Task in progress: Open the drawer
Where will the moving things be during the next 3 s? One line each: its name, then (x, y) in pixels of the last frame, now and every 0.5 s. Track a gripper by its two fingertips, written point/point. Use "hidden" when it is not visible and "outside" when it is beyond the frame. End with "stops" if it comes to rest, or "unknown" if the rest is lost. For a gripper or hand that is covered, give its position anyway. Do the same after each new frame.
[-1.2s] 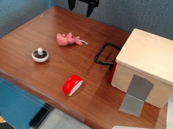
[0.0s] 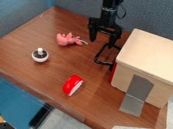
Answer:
wooden drawer with red front and black handle: (132, 65) (132, 65) (129, 63) (122, 60) (115, 56) (106, 52) (102, 50)
black robot gripper: (92, 41)/(109, 48) (90, 47)/(104, 53) (87, 49)/(98, 55) (84, 49)/(92, 52) (81, 48)/(85, 50) (70, 45)/(74, 46) (66, 41)/(73, 43)

